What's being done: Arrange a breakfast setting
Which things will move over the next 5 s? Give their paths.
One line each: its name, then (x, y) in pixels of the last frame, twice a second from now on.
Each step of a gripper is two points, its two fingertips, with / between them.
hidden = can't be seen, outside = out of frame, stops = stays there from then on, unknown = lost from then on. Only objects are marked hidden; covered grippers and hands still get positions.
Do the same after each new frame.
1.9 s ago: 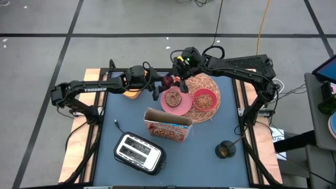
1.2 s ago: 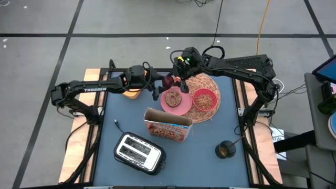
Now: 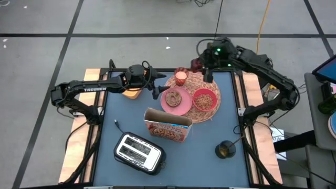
dark red fruit: (197, 65) (197, 68) (196, 72) (195, 78) (194, 83) (194, 83) (195, 83) (195, 83) stops
robot's right gripper: (194, 68)/(195, 60) (197, 66)/(199, 58) (193, 74)/(194, 67) (192, 79)/(194, 73) (191, 84)/(193, 78) (191, 84)/(193, 79) (191, 86)/(194, 78) (190, 87)/(194, 77) (191, 86)/(194, 76) (192, 78)/(197, 68) (199, 73)/(204, 66)

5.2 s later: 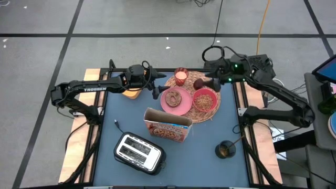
robot's right gripper: (201, 81)/(204, 74) (213, 102)/(216, 96) (227, 117)/(232, 112) (232, 127)/(237, 122) (233, 134)/(240, 128) (236, 142)/(244, 134) (236, 147)/(241, 139) (237, 146)/(240, 141) (237, 144)/(239, 142) stops

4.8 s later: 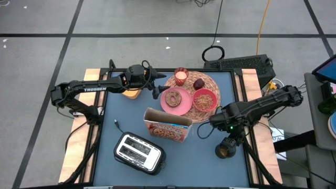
gold spoon: (232, 145) (234, 144) (238, 144) (240, 145) (239, 142) (230, 131) (227, 128) (224, 113) (221, 85) (220, 84) (219, 89)
robot's right gripper: (239, 145)/(239, 144) (243, 143)/(244, 143) (248, 142)/(249, 142) (254, 142)/(254, 141) (254, 141)/(254, 141) (244, 133)/(245, 133) (241, 131)/(241, 131) (236, 120)/(236, 120) (229, 92)/(229, 92) (222, 94)/(223, 94) (222, 99)/(222, 99)

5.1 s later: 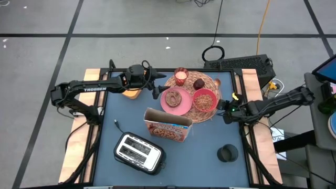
gold spoon: (219, 90) (217, 94) (217, 95) (217, 96) (220, 98) (222, 100) stops
robot's right gripper: (221, 101)/(222, 101) (217, 106)/(217, 107) (215, 110)/(215, 111) (215, 111)/(215, 111) (214, 111)/(216, 112) (213, 113)/(216, 113) (215, 117)/(217, 118) (219, 121)/(219, 121) (214, 116)/(214, 116) (215, 115)/(215, 115) (217, 120)/(217, 120)

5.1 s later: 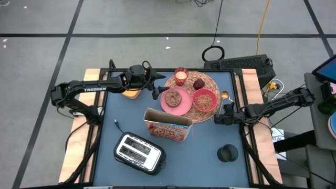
robot's left gripper: (166, 77)/(169, 88) (166, 77)/(169, 88) (166, 77)/(169, 88) (166, 76)/(169, 87) (147, 70)/(150, 83) (117, 81)/(118, 95) (115, 89)/(116, 102) (125, 92)/(126, 104) (129, 93)/(130, 105) stops
robot's right gripper: (217, 120)/(217, 120) (219, 119)/(219, 119) (220, 116)/(220, 116) (218, 110)/(218, 110) (218, 102)/(218, 102) (226, 92)/(226, 92) (230, 90)/(230, 90) (230, 91)/(230, 91) (230, 92)/(230, 92) (229, 93)/(229, 93) (216, 106)/(216, 106)

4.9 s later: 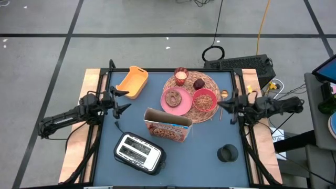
robot's left gripper: (130, 93)/(132, 104) (130, 93)/(132, 104) (130, 93)/(132, 104) (130, 93)/(132, 104) (130, 93)/(132, 105) (132, 101)/(131, 114) stops
robot's right gripper: (218, 102)/(218, 102) (212, 110)/(212, 110) (211, 111)/(211, 111) (210, 116)/(210, 116) stops

